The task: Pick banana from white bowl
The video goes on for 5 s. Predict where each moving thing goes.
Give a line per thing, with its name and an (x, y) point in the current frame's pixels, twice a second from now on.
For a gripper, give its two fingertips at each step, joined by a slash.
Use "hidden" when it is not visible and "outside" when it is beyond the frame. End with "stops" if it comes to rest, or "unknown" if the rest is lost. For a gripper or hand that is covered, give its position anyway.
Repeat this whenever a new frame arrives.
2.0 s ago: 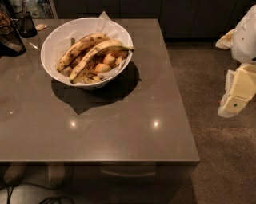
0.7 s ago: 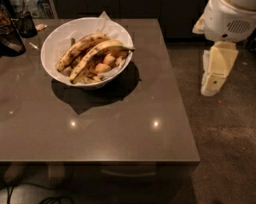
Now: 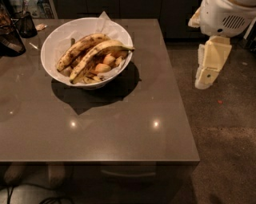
robot gripper: (201, 86)/(190, 25) (178, 70)/(164, 13) (164, 63)/(147, 8) (155, 58)/(137, 5) (144, 53)/(125, 4) (135, 50)/(116, 4) (132, 51)/(110, 4) (127, 48)/(106, 13) (121, 52)/(100, 22) (116, 55)/(98, 27) (112, 53)/(97, 33)

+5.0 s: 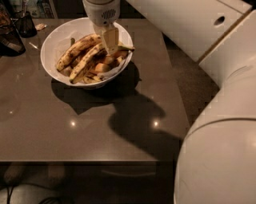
spotted yellow banana: (98, 56) (98, 56) (98, 56) (98, 56) (98, 56) (98, 56) (98, 56) (98, 55) (100, 54) (105, 49) (105, 50)
robot gripper: (112, 53)/(97, 33) (110, 55)/(96, 36) (108, 57)/(95, 40) (106, 59)/(94, 42) (106, 60)/(95, 44) (105, 62)/(96, 46) (104, 61)/(97, 47) (104, 60)/(98, 48) (105, 59)/(99, 47) (110, 55)/(104, 43) (111, 55)/(104, 43)

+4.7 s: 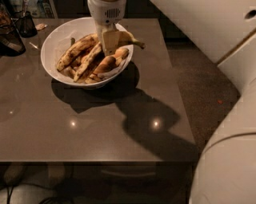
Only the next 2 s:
spotted yellow banana: (105, 49) (105, 51) (104, 55) (103, 61) (102, 67)
robot gripper: (110, 55)/(104, 43) (111, 56)/(105, 43) (112, 60)/(105, 46) (111, 65)/(105, 50) (111, 70)/(105, 55)

